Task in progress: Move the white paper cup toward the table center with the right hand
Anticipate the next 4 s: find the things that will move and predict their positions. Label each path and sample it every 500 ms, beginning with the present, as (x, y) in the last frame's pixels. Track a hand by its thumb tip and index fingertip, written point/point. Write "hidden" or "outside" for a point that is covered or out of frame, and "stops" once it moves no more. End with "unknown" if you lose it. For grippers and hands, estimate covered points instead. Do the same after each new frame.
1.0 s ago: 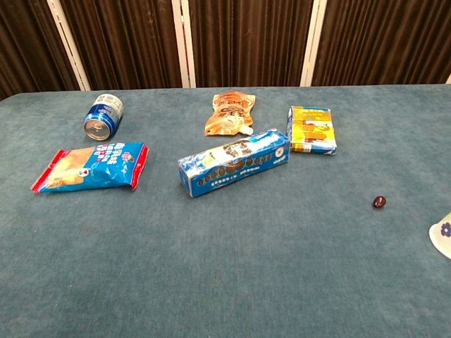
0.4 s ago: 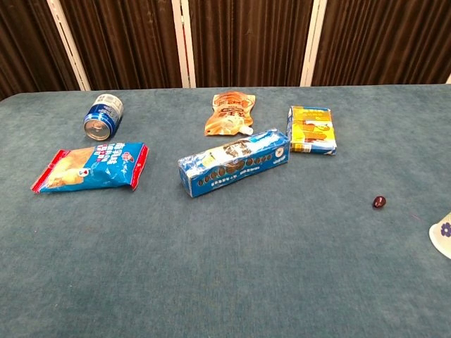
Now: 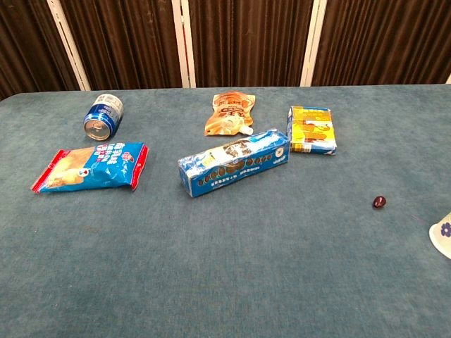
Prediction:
white floral paper cup: (450, 229) (450, 229) (450, 231) (444, 224) (425, 184) (410, 184) (390, 187) (384, 189) (384, 189)
right robot hand: outside outside outside outside (437, 186)/(416, 168) (414, 186)/(398, 169) (393, 189)/(378, 171) (402, 189)/(375, 135) outside

